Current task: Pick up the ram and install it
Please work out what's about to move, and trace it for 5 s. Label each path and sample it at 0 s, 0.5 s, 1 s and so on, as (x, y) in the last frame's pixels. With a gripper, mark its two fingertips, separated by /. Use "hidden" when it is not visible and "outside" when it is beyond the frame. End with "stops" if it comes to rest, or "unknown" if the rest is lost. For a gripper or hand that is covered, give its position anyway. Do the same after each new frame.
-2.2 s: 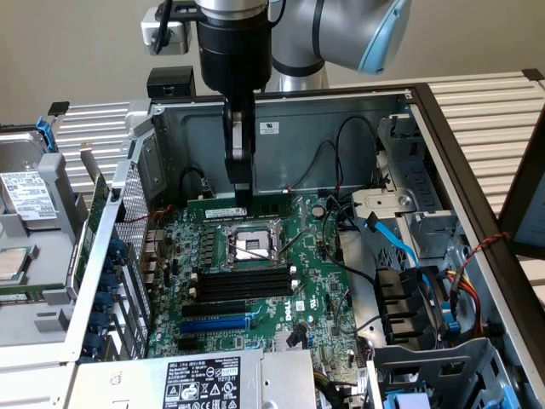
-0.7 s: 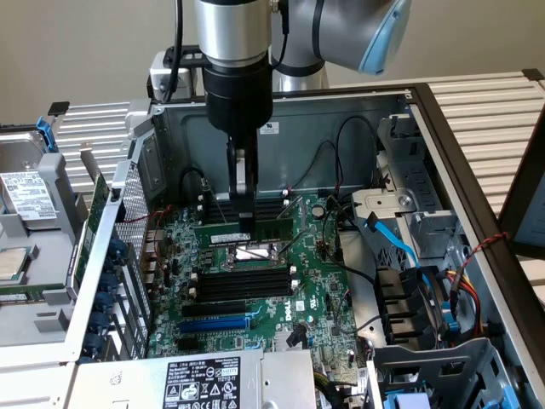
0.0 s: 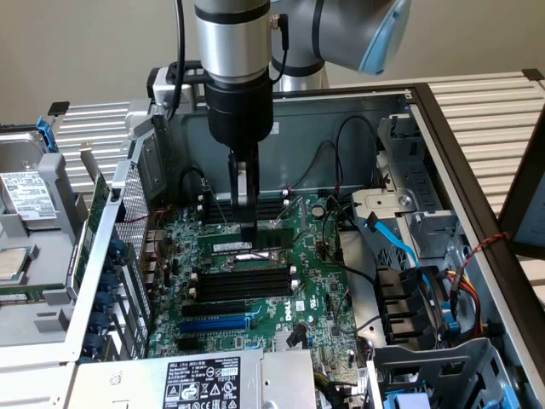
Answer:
green RAM stick: (245, 243) (246, 244) (246, 246) (245, 249) (244, 250) (243, 252) (243, 253) stops
black robot gripper: (249, 241)/(249, 236) (249, 243)/(249, 238) (249, 245)/(249, 240) (248, 248)/(248, 243) (246, 250)/(246, 244) (245, 251)/(245, 246) (245, 252)/(245, 247) stops

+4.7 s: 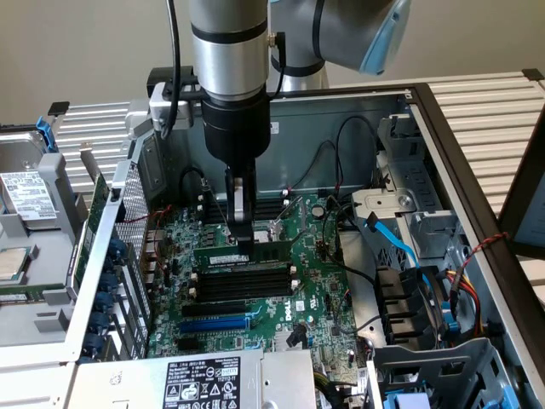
green RAM stick: (243, 255) (243, 258) (244, 262) (244, 265) stops
black robot gripper: (245, 254)/(245, 249) (246, 257)/(246, 252) (246, 261)/(246, 256) (247, 264)/(247, 259) (246, 266)/(246, 261) stops

